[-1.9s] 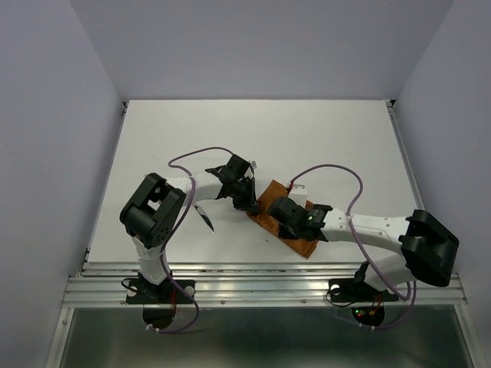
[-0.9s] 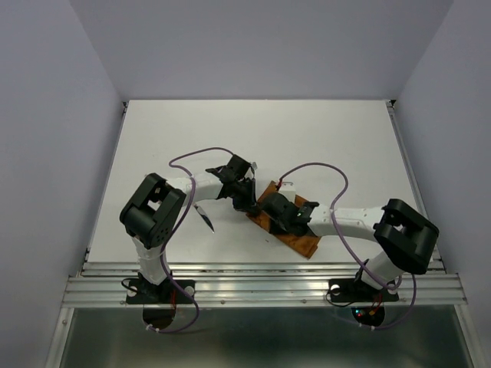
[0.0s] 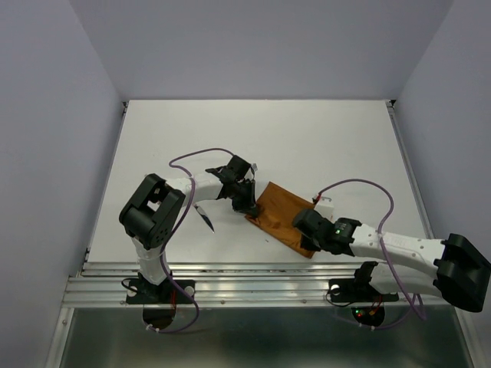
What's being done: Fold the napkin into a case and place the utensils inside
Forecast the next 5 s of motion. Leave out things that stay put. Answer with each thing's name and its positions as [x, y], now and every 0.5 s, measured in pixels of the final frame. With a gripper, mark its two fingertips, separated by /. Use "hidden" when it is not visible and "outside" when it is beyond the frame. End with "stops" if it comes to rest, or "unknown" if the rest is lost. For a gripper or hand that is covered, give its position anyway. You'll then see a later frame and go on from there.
brown cloth napkin: [287, 219] [285, 218] [283, 218] [282, 219] [282, 219] [283, 219] [283, 223] [283, 225] stops
robot's left gripper: [258, 215]/[258, 215] [256, 214]/[257, 214] [252, 200]/[257, 200] [250, 204]/[250, 204] [252, 203]/[252, 203] [257, 203]/[257, 203] [261, 199]/[261, 199] [263, 197]/[263, 197] [262, 195]/[262, 195] [259, 197]/[259, 197] [259, 200]/[259, 200]
robot's right gripper: [304, 241]/[304, 241] [306, 239]/[306, 239] [303, 239]/[303, 239] [302, 240]/[302, 240] [302, 240]/[302, 240] [296, 245]/[296, 245] [284, 239]/[295, 241] [298, 190]/[315, 193] [283, 194]/[298, 194] [281, 195]/[288, 194] [286, 195]/[286, 195]

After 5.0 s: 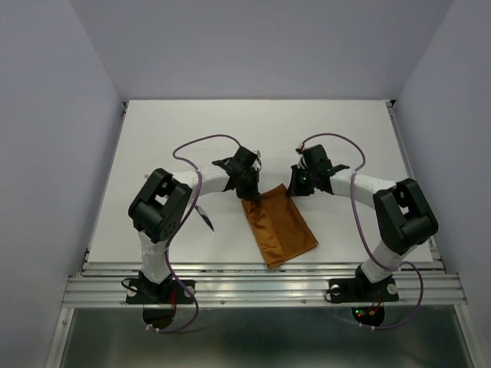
robot's left gripper: [259, 200]/[259, 200] [260, 199]/[260, 199] [261, 199]/[261, 199] [262, 200]/[262, 200] [262, 200]/[262, 200] [260, 202]/[260, 202] [257, 194]/[257, 194] [248, 201]/[248, 201] [251, 204]/[251, 204] stops
robot's right gripper: [286, 194]/[286, 194] [280, 192]/[280, 192] [269, 203]/[269, 203] [263, 210]/[263, 210] [262, 210]/[262, 210] [259, 210]/[259, 210] [258, 210]/[258, 210] [260, 210]/[260, 210] [263, 211]/[263, 211] [259, 203]/[259, 203] [256, 208]/[256, 208]

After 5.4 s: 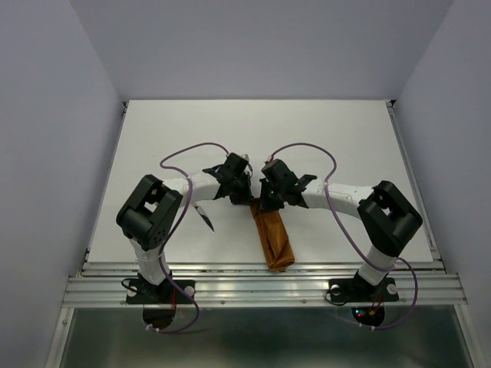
robot's left gripper: [254, 203]/[254, 203] [254, 203]/[254, 203] [244, 201]/[255, 200] [239, 203]/[259, 201] [249, 207]/[256, 206] [255, 207]/[255, 207] [255, 207]/[255, 207] [255, 207]/[255, 207] [256, 207]/[256, 207] [255, 206]/[255, 206] [249, 205]/[252, 205]
robot's right gripper: [257, 209]/[257, 209] [259, 215]/[259, 215] [258, 215]/[258, 215] [258, 215]/[258, 215] [258, 215]/[258, 215] [255, 205]/[264, 205] [260, 206]/[269, 206] [260, 208]/[262, 208] [256, 207]/[256, 207] [255, 211]/[256, 211] [254, 206]/[258, 206]

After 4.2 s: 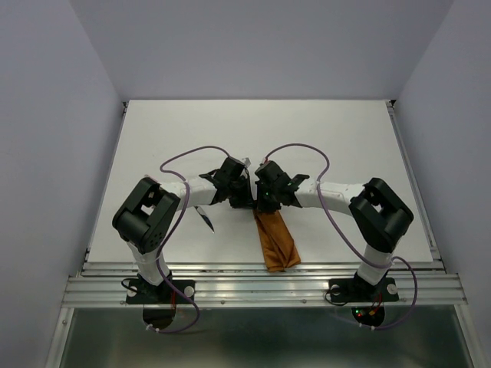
robot's left gripper: [255, 207]/[255, 207] [252, 206]/[254, 206] [245, 205]/[254, 203] [243, 198]/[250, 197] [238, 198]/[257, 193] [246, 204]/[259, 203] [249, 206]/[256, 206] [255, 204]/[255, 204] [257, 199]/[257, 199] stops
robot's right gripper: [255, 210]/[255, 210] [254, 211]/[257, 211] [257, 201]/[262, 201] [270, 212]/[275, 213] [276, 212]/[282, 213] [276, 213]/[282, 214] [278, 221]/[286, 222] [281, 237]/[289, 237] [277, 256]/[286, 255] [280, 254]/[288, 252] [274, 249]/[286, 246]

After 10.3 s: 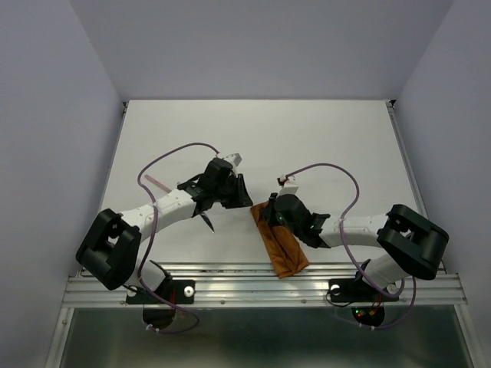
robot's left gripper: [249, 203]/[252, 203] [255, 209]/[259, 210] [259, 215]/[266, 216] [262, 213]/[266, 214] [262, 211]/[262, 211] [261, 206]/[261, 206] [251, 212]/[265, 216] [259, 215]/[267, 218] [261, 216]/[266, 219] [265, 216]/[265, 216] [265, 216]/[265, 216]
robot's right gripper: [262, 209]/[262, 209] [264, 207]/[264, 207] [267, 207]/[267, 207] [268, 205]/[268, 205] [268, 206]/[268, 206] [270, 207]/[270, 207] [271, 208]/[271, 208] [270, 208]/[270, 208] [271, 208]/[271, 208] [270, 209]/[270, 209] [272, 215]/[272, 215]

